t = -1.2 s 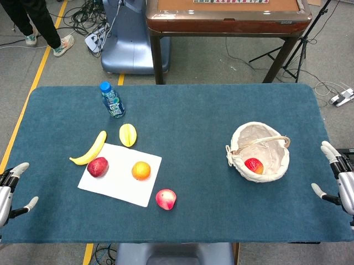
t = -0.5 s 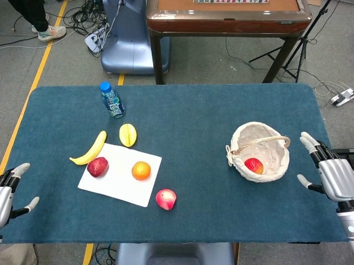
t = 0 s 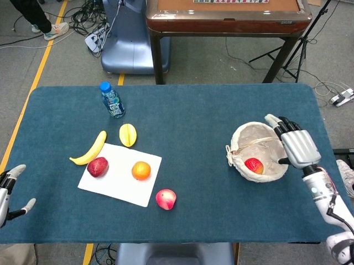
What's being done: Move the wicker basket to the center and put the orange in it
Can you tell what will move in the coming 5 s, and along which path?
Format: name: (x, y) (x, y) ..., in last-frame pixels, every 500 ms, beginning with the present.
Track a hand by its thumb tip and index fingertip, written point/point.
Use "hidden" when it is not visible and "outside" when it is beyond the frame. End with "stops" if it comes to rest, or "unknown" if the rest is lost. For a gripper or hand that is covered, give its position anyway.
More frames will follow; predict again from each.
cloth-lined wicker basket: (259, 152) (260, 152) (262, 153) (251, 151) (221, 141) (190, 128) (178, 120) (169, 120) stops
red-yellow apple: (253, 167) (253, 167) (253, 167) (242, 165) (215, 155) (188, 141) (176, 134) (161, 127) (170, 125) (163, 127) (165, 128)
left robot hand: (35, 199)/(25, 166) (33, 200)/(23, 167) (33, 200)/(23, 167) (30, 201)/(20, 168) (26, 203)/(14, 170) (22, 204)/(9, 171) (19, 205)/(5, 172) (17, 205)/(2, 174) (28, 198)/(18, 165) (58, 191)/(58, 159) (98, 187)/(110, 160)
right robot hand: (271, 158)/(265, 117) (267, 156)/(261, 128) (264, 158)/(264, 142) (251, 153)/(253, 143) (223, 137)/(226, 128) (191, 122)/(194, 111) (178, 115)/(182, 104) (174, 124)/(178, 92) (204, 123)/(206, 85) (253, 134)/(261, 93) (287, 148)/(302, 106)

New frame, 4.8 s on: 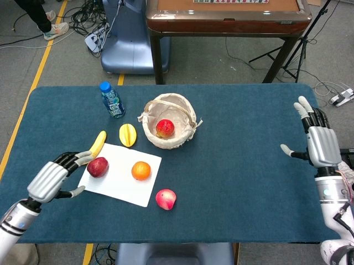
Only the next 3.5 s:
orange: (141, 171) (141, 171) (141, 171) (141, 170) (141, 165) (144, 144) (152, 133) (157, 132)
left robot hand: (84, 187)/(93, 157) (119, 188)/(135, 163) (132, 183)/(149, 163) (136, 181)/(151, 161) (138, 175)/(148, 156) (143, 155)/(149, 133) (151, 145)/(158, 120) (143, 144)/(150, 113)
right robot hand: (281, 146)/(295, 104) (295, 151)/(313, 110) (302, 154)/(321, 113) (304, 155)/(324, 114) (304, 155)/(324, 115) (303, 157)/(323, 116) (304, 157)/(324, 116) (308, 157)/(328, 116)

